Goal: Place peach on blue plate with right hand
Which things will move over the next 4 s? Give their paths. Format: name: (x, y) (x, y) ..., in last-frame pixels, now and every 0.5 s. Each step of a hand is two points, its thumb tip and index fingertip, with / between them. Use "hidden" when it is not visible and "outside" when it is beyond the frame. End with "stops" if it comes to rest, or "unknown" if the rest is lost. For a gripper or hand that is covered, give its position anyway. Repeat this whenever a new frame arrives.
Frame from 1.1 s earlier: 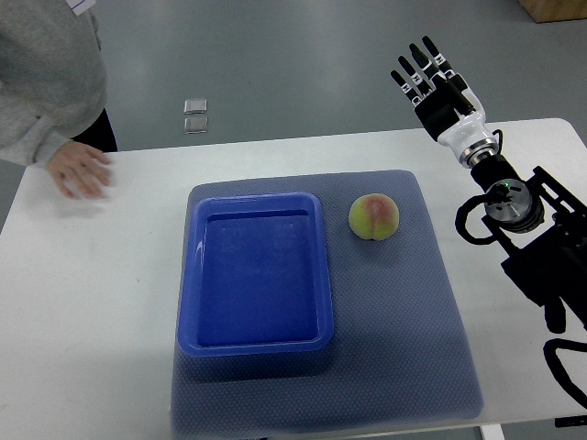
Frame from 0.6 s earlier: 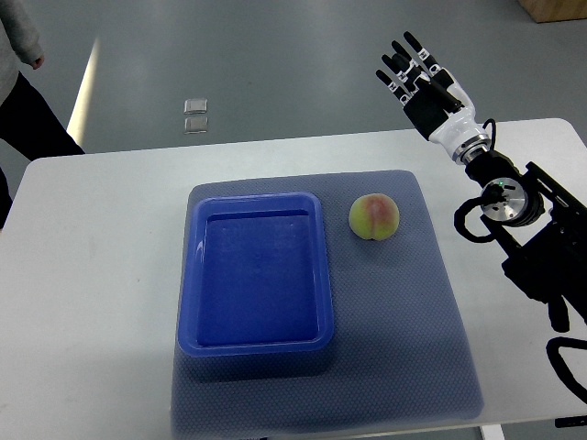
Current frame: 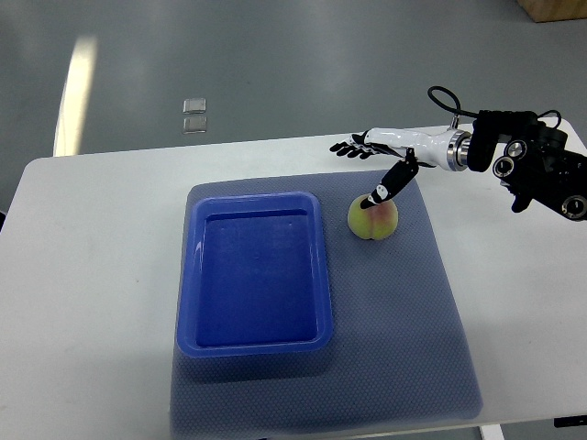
yellow-red peach: (373, 216) (373, 217) (375, 213) (381, 168) (324, 146) (259, 192) (249, 242) (246, 258) (246, 258)
right black-and-white robot hand: (363, 204)/(332, 148) (382, 231)/(346, 183) (385, 236)/(353, 195) (390, 192)/(357, 151) (336, 173)/(296, 128) (272, 217)/(232, 175) (263, 264)/(224, 228) (275, 203)/(250, 155) (311, 102)/(302, 39)

